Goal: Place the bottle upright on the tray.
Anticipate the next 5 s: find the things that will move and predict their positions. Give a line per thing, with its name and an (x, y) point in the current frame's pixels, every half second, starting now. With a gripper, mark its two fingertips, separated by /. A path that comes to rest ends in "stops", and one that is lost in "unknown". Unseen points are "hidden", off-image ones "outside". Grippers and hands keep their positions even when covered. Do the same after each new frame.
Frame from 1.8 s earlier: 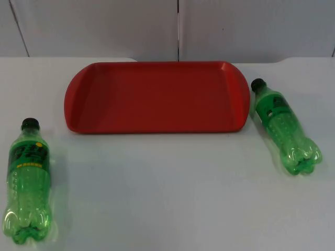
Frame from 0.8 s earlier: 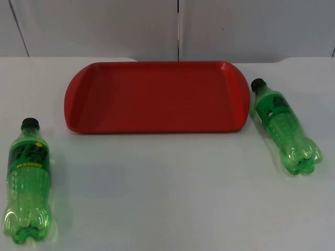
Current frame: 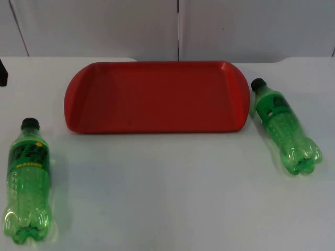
green plastic soda bottle: (28, 184) (28, 184) (28, 184) (28, 184) (28, 184) (25, 185) (22, 187) (17, 153) (21, 62) (40, 9) hidden
robot's left gripper: outside outside/(24, 119) outside/(45, 137) outside/(50, 149) (1, 172)/(51, 160) (3, 171)/(49, 163) (10, 173)/(41, 167) (5, 154)/(37, 149) (13, 39)/(43, 31) outside outside

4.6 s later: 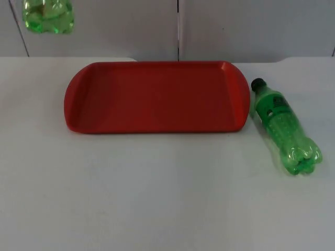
green plastic soda bottle: (44, 3) hidden hidden hidden hidden (120, 10) (129, 33) (131, 48) (133, 53) stops
robot's left gripper: outside outside outside outside outside outside outside (119, 23)/(143, 27) (121, 26)/(144, 30) (120, 30)/(157, 35) (124, 49)/(160, 54)

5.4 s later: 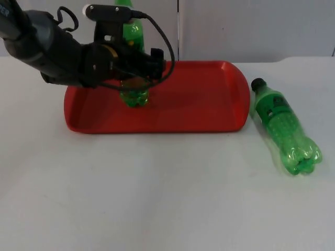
robot's left gripper: (121, 59)/(158, 63) (100, 72)/(140, 70) (107, 73)/(152, 74) (109, 53)/(161, 56) outside outside outside outside outside stops

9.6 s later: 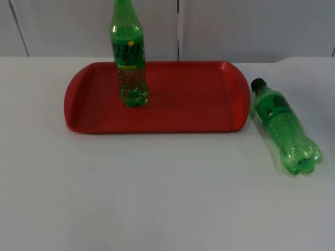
green plastic soda bottle: (285, 129) (285, 129) (285, 129) (285, 129) (285, 129) (285, 129) (288, 129) (301, 130) (304, 114) (298, 88) (297, 43)
robot's right gripper: outside (292, 68)/outside (271, 88)/(314, 84) (259, 112)/(299, 108) (252, 109)/(290, 106) (251, 114)/(289, 114) (254, 114)/(287, 114) (270, 122)/(304, 119) (272, 121)/(296, 120) (272, 91)/(296, 92) (284, 16)/(311, 17)

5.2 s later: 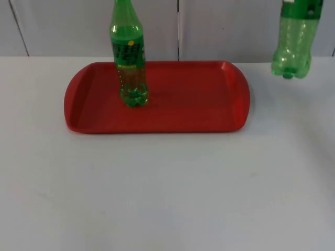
green plastic soda bottle: (299, 20) (266, 3) (226, 1) (206, 2) (200, 21) (202, 42) (205, 48) (204, 48) (203, 48) stops
robot's right gripper: outside outside outside outside (186, 4)/outside (191, 30)/(212, 26) (191, 34)/(213, 29) (187, 35)/(217, 29) (186, 35)/(218, 28) (187, 39)/(219, 33) (198, 69)/(234, 59)

